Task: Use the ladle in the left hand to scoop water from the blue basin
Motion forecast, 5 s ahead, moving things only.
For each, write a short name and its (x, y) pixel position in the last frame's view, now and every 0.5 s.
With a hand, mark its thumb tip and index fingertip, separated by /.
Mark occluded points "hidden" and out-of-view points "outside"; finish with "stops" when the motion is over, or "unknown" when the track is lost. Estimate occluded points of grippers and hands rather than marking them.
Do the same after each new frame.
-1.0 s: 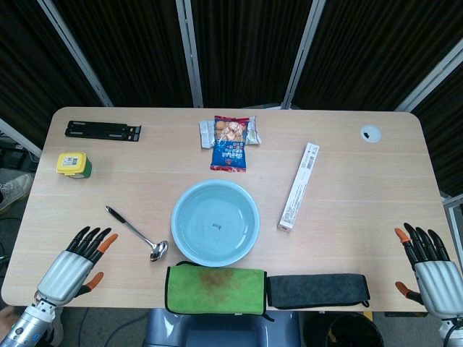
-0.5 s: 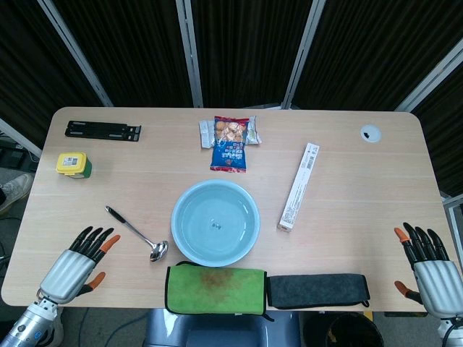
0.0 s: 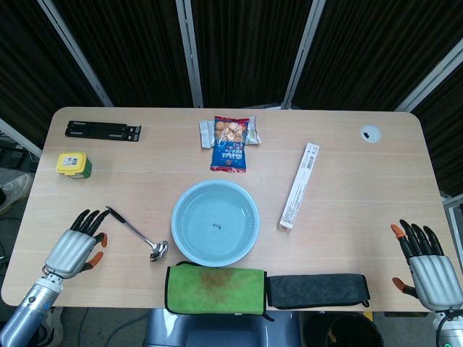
metal ladle with black handle: (138, 234) (138, 234) (138, 234) (138, 234) (138, 234) (140, 233) (139, 233) (137, 244) (140, 258) (158, 272) (175, 255)
left robot hand: (102, 252)/(104, 245) (112, 240)/(114, 233) (118, 236)/(123, 224) (124, 236)/(130, 224) (128, 233)/(131, 224) (132, 228)/(132, 223) (132, 231)/(132, 227) (133, 243)/(133, 239) (136, 251)/(130, 250) (156, 263)/(148, 262) (171, 245)/(162, 244)
right robot hand: (394, 278)/(392, 225) (396, 273)/(397, 220) (396, 271)/(397, 218) (395, 270)/(396, 216) (396, 268)/(398, 215) (398, 266)/(399, 214) (396, 267)/(398, 215) (393, 269)/(392, 217) (391, 271)/(391, 218) (394, 274)/(396, 220) (400, 273)/(402, 220)

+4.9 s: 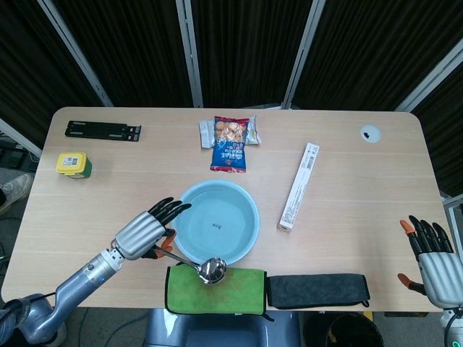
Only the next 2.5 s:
metal ladle with black handle: (175, 258) (177, 241) (189, 234) (194, 230) (188, 221) (183, 206)
left robot hand: (171, 249)/(162, 247) (171, 232)/(164, 231) (182, 227)/(175, 225) (187, 222)/(180, 220) (180, 213)/(175, 212) (176, 198)/(170, 197)
right robot hand: (399, 274)/(401, 220) (404, 271)/(408, 217) (405, 270)/(411, 216) stops

